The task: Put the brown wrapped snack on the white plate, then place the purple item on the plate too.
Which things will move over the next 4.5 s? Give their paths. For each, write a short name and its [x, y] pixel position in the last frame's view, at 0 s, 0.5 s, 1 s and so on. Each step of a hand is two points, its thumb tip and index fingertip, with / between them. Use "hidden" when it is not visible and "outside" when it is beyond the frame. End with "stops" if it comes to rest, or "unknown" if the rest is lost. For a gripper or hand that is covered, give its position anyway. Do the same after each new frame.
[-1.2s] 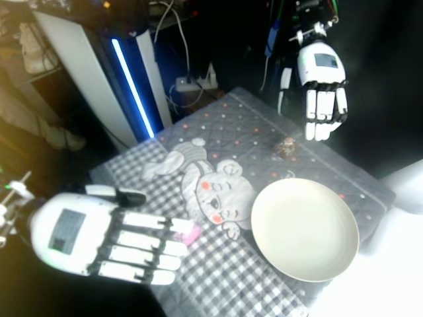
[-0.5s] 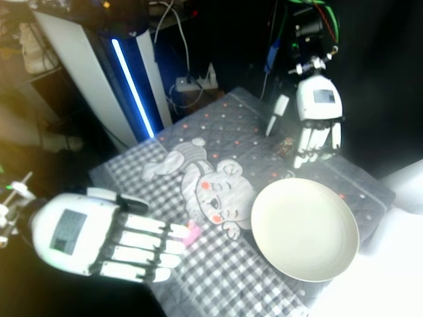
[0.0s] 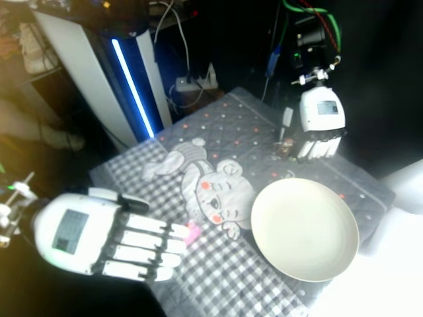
brown wrapped snack: [285, 148] [280, 179] [276, 210] [273, 229] [273, 229] [273, 229] [273, 229] hidden hidden [274, 230]
pink-purple wrapped item: [187, 234] [187, 234] [187, 234] [187, 232] [187, 229] [185, 226] [207, 228] hidden hidden [298, 195]
left robot hand: [149, 207]/[190, 232] [156, 205]/[197, 230] [162, 204]/[205, 228] [168, 208]/[208, 230] [171, 220]/[205, 236] [173, 225]/[201, 238] [192, 227]/[228, 234] [280, 203]/[305, 215] [244, 172]/[277, 189] [173, 142]/[219, 162]
right robot hand: [280, 143]/[297, 159] [277, 147]/[302, 170] [274, 151]/[306, 181] [269, 144]/[306, 175] [264, 119]/[300, 145] [261, 109]/[298, 133] [257, 111]/[293, 135] [257, 113]/[294, 139] [255, 99]/[296, 122] [252, 82]/[297, 101]

